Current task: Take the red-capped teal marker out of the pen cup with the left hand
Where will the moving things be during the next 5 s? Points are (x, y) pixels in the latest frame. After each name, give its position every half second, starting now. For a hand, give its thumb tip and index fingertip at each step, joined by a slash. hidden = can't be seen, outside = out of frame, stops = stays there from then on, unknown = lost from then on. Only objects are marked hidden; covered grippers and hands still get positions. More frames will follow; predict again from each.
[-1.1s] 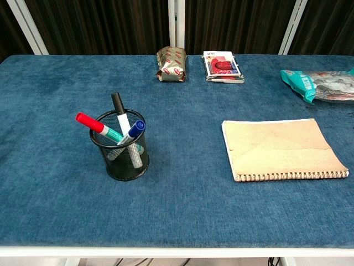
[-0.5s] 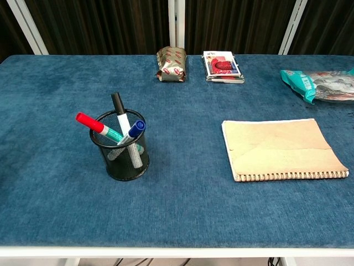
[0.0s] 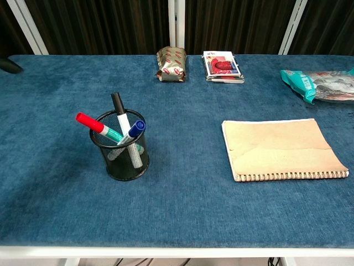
red-capped teal marker: (110, 133) (110, 133) (110, 133) (110, 133) (110, 132) (101, 118) (79, 84) (31, 56) (37, 102) (33, 128) (35, 137)
black-capped white marker: (127, 130) (127, 130) (127, 130) (127, 130) (127, 129) (128, 127) (132, 124) (126, 126) stops
left robot hand: (0, 114)/(22, 70) (48, 129)/(69, 93) (70, 132)/(87, 104) (84, 131)/(95, 113) (91, 127)/(94, 116) (83, 113)/(83, 101) (58, 80)/(58, 65) outside (26, 93)/(28, 76) (23, 108)/(38, 66) outside

